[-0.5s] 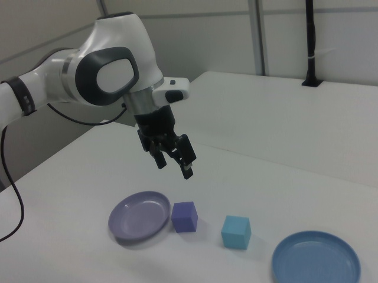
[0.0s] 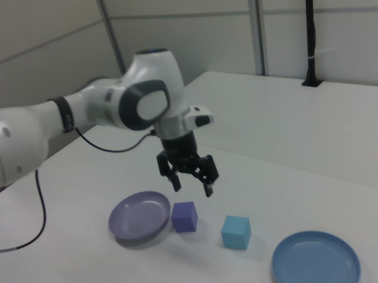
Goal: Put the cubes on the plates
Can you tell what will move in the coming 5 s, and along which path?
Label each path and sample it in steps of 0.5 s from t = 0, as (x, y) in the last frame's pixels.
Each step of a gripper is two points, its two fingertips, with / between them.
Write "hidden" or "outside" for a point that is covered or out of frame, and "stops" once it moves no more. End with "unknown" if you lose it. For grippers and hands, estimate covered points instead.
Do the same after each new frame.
light blue cube: (236, 232) (236, 232) (236, 232) (242, 224) (272, 236) (313, 258) (315, 255) stops
purple cube: (184, 217) (184, 217) (184, 217) (184, 217) (184, 217) (184, 217) (184, 217) (184, 217) (184, 217) (171, 211) (158, 204)
gripper: (209, 195)/(180, 190) (241, 219)/(210, 216) (247, 232)/(218, 230) (252, 242)/(228, 240) (285, 241)/(263, 235) (327, 271)/(303, 263) (326, 245)/(291, 234) (227, 211)/(197, 207) (189, 211)/(160, 209) (198, 217)/(171, 215) (195, 219)/(178, 218)

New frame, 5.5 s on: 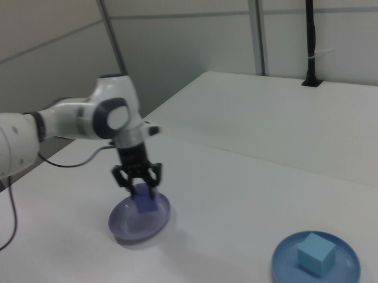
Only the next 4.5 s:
purple cube: (145, 198) (139, 203) (136, 206) stops
gripper: (156, 199)/(139, 199) (135, 199)/(119, 198) (143, 202)/(122, 199) (157, 176)/(136, 170) (162, 183)/(142, 172) (170, 181)/(149, 169) (180, 174)/(155, 163) (181, 170)/(156, 160) (179, 165)/(153, 155) (179, 165)/(153, 155)

